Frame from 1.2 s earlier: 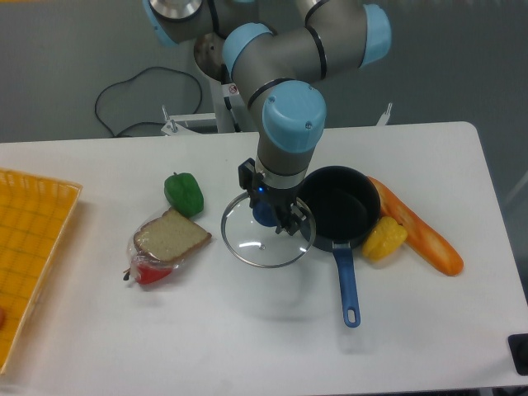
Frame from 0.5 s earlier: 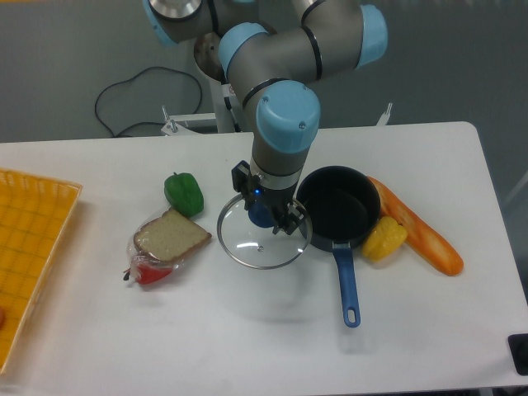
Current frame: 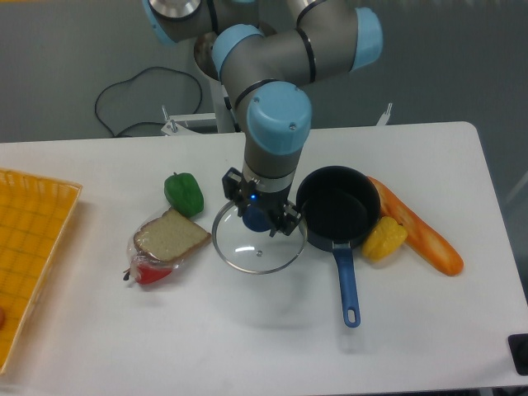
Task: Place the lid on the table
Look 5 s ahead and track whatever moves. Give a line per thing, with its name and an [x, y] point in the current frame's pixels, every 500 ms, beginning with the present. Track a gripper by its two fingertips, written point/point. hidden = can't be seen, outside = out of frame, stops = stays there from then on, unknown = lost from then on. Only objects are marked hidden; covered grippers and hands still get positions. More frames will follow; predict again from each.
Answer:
glass lid with blue knob: [259, 235] [237, 263] [226, 285] [229, 291] [235, 294] [241, 293] stops
gripper: [273, 229]/[249, 214] [247, 257]/[221, 245] [239, 279]/[212, 270] [242, 283]/[216, 274] [250, 286]/[224, 277] [257, 283]/[231, 275] stops

